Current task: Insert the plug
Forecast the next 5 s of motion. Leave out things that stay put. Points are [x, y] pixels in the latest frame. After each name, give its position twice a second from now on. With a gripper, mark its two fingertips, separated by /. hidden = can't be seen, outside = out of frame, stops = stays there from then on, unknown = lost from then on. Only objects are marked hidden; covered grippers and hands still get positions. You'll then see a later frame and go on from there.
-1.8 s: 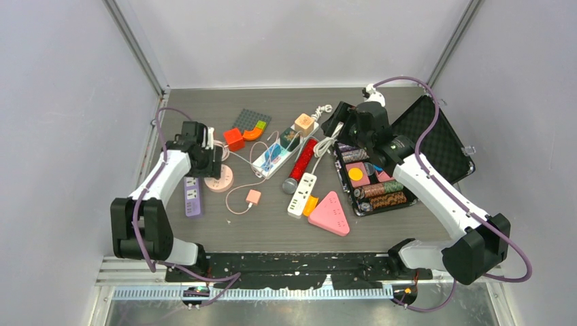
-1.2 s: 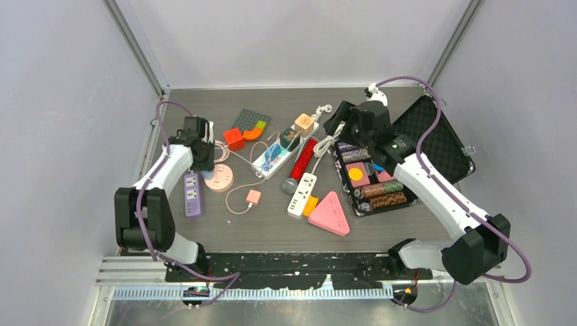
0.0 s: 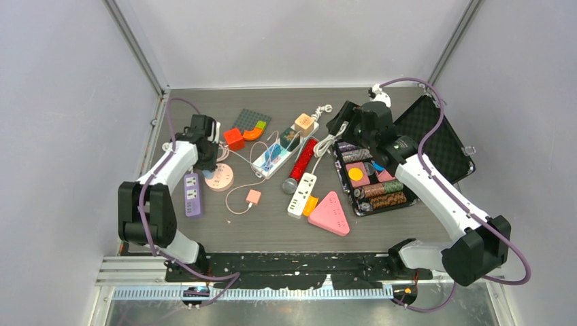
light blue plug: [207, 172] [220, 174] [223, 174] [225, 174] hidden hidden [226, 172] hidden hidden hidden hidden
round pink socket: [218, 177] [232, 176] [234, 176] [235, 176] [235, 176] [235, 176] [235, 176] [235, 176] hidden hidden [234, 175]
robot's left gripper: [207, 170]/[212, 170] [217, 173]/[222, 172] [222, 173]/[228, 172] [220, 175]/[233, 174] [223, 176]/[236, 174] [220, 175]/[233, 172] [200, 169]/[224, 162] [162, 169]/[192, 158] [155, 188]/[184, 178] [154, 194]/[184, 184] [152, 195]/[183, 185]
robot's right gripper: [329, 124]/[349, 133] [330, 123]/[349, 131] [330, 125]/[349, 133] [328, 128]/[347, 136] [327, 128]/[347, 136] [327, 128]/[347, 136] [295, 135]/[317, 135] [231, 165]/[255, 158] [218, 176]/[237, 171] [216, 170]/[224, 168] [215, 171]/[228, 168]

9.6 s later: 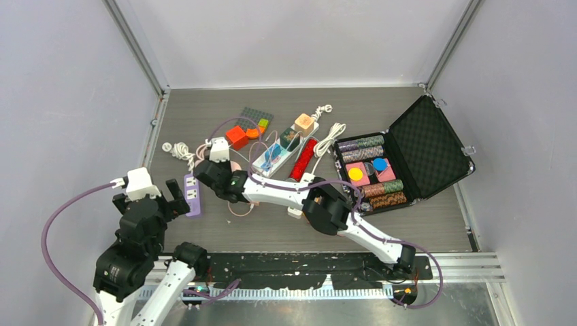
round pink socket: [229, 175] [227, 175] [226, 176] [226, 176] [226, 176] [226, 176] [226, 176] [227, 177] [233, 184] stops
coiled pink cord: [211, 155] [209, 155] [209, 155] [209, 155] [209, 155] [209, 155] [209, 156] [207, 160] [210, 169] stops
robot's left gripper: [147, 198]/[180, 189] [147, 197]/[180, 189] [143, 196]/[177, 186] [147, 195]/[182, 187] [177, 204]/[204, 195] [161, 206]/[188, 193] [158, 209]/[187, 197] [162, 209]/[190, 197] [181, 208]/[206, 196] [198, 205]/[218, 192] [204, 193]/[217, 175]
robot's right gripper: [214, 173]/[222, 172] [212, 174]/[220, 172] [207, 183]/[228, 176] [225, 176]/[246, 168] [227, 182]/[247, 171] [205, 179]/[225, 169] [208, 176]/[225, 168] [213, 176]/[221, 173] [225, 189]/[233, 185] [238, 183]/[246, 179] [249, 170]/[257, 166]

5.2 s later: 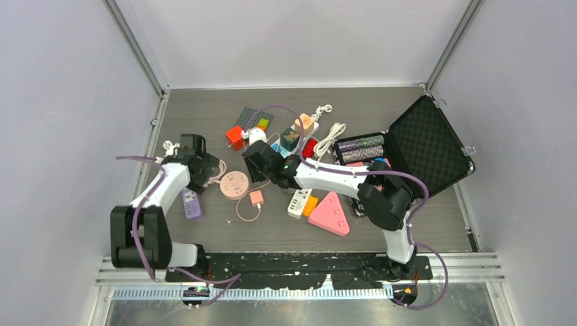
coiled pink cord: [211, 169] [211, 168] [211, 167] [212, 165] [215, 159] hidden [229, 160] stops
robot's left gripper: [205, 187]/[215, 167] [212, 189]/[217, 174] [212, 190]/[217, 176] [219, 178]/[221, 176] [217, 169]/[218, 169] [221, 172]/[228, 170] [198, 159]/[212, 152] [187, 162]/[202, 153] [188, 167]/[203, 158] stops
robot's right gripper: [251, 171]/[259, 168] [256, 170]/[263, 166] [256, 170]/[263, 166] [259, 167]/[266, 164] [251, 170]/[258, 166] [235, 184]/[240, 177] [234, 188]/[237, 180] [226, 183]/[229, 176] stops

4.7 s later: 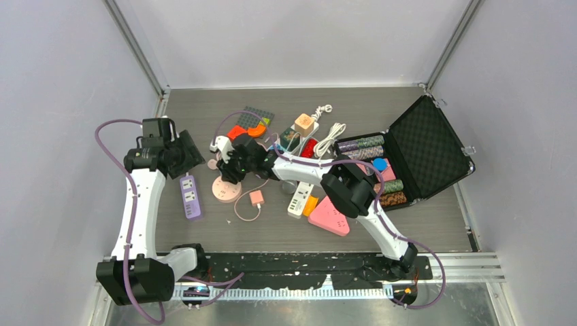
robot's right gripper: [223, 179]/[227, 173] [226, 181]/[230, 175] [228, 183]/[231, 176] [228, 185]/[232, 178] [222, 186]/[234, 170] [223, 184]/[234, 170] [231, 185]/[236, 179] [232, 186]/[236, 179] [232, 186]/[238, 178] [222, 180]/[232, 168] [228, 181]/[233, 175]

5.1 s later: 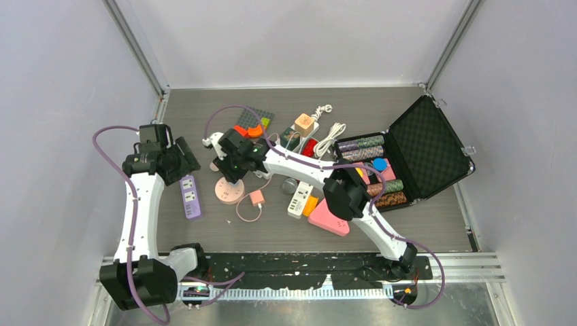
robot's left gripper: [182, 177]/[198, 167] [181, 177]/[197, 167] [181, 177]/[197, 167] [181, 177]/[197, 167] [182, 176]/[198, 165] [207, 201]/[221, 191] [234, 223]/[244, 214] [242, 211]/[243, 211] [239, 178]/[239, 178] [233, 169]/[234, 168] [227, 155]/[227, 154]
robot's right gripper: [228, 181]/[233, 175] [229, 183]/[233, 177] [228, 185]/[233, 179] [227, 185]/[232, 179] [229, 183]/[245, 169] [259, 188]/[277, 177] [275, 189]/[293, 182] [283, 189]/[299, 182] [275, 187]/[290, 177] [255, 193]/[268, 175] [234, 191]/[247, 170]

